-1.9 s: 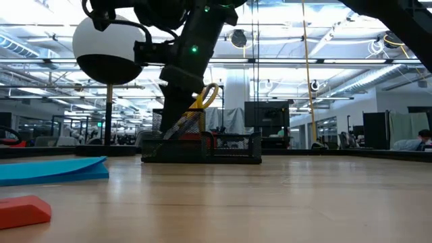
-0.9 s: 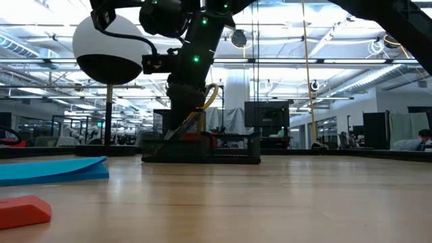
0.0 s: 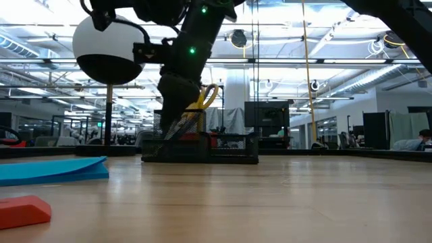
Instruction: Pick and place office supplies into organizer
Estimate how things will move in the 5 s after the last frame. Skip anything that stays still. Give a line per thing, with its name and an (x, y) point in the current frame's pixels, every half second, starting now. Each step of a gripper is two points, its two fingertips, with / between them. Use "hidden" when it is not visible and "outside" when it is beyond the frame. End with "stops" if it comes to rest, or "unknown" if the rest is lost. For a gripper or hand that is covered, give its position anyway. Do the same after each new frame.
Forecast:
robot's right gripper: (167, 127)/(168, 121) (134, 116)/(138, 120) (72, 63)/(81, 79) outside/(11, 23) outside outside outside outside outside outside outside/(5, 235)

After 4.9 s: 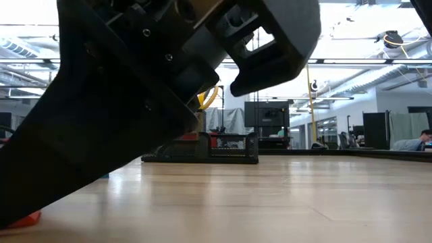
red eraser: (15, 212) (14, 211) (16, 209) (35, 160) (53, 111) (108, 100) (145, 117) (164, 125) (170, 126) (173, 130) (178, 141)
robot's right gripper: outside/(9, 235) outside outside outside (51, 108)/(58, 111) (116, 95)/(121, 97) (155, 117)/(159, 117) (171, 123)/(175, 123) (174, 124)/(178, 123) (176, 125)/(181, 124) (177, 127)/(186, 125)

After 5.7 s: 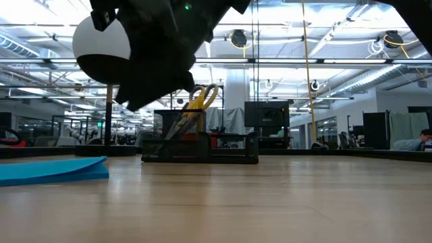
robot's right gripper: (123, 102)/(133, 109) (104, 98)/(121, 116) (84, 108)/(104, 130) (83, 116)/(100, 135) (83, 124)/(101, 143) (76, 147)/(93, 165) (59, 105)/(74, 126) (87, 122)/(101, 139) (95, 130)/(109, 146) (92, 131)/(106, 148) (85, 147)/(101, 164)

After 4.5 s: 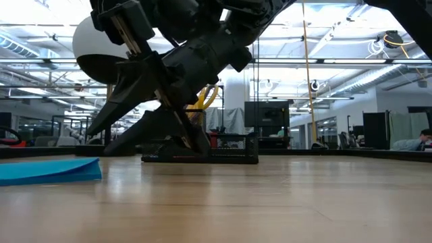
blue sticky note pad: (47, 171) (47, 171) (46, 171) (46, 171) (45, 169) (43, 166) (38, 157) (59, 117) (101, 80) (166, 61) (212, 77)
robot's right gripper: (92, 131)/(106, 148) (85, 147)/(101, 164) (75, 138)/(91, 156) (78, 142)/(94, 159) (79, 155)/(90, 166) (87, 161)/(87, 162) (73, 142)/(73, 142) (77, 92)/(77, 92) (90, 53)/(90, 53) (177, 34)/(177, 34) (219, 54)/(219, 54)

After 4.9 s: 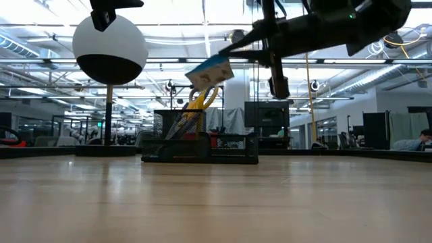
blue sticky note pad: (210, 72) (223, 96) (228, 109) (232, 119) (233, 125) (234, 130) (232, 132) (229, 146) (228, 155) stops
robot's right gripper: (219, 52)/(219, 52) (231, 75)/(231, 75) (237, 92)/(237, 92) (240, 100)/(240, 100) (242, 105)/(242, 105) (242, 107)/(242, 107) (238, 116)/(238, 116) (237, 113)/(239, 118) (230, 92)/(234, 108) (228, 61)/(228, 77) (229, 47)/(228, 63)

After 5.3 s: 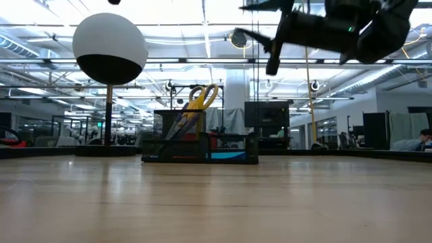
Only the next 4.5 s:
robot's right gripper: (238, 12)/(235, 29) outside/(259, 5) outside outside outside outside outside outside outside outside

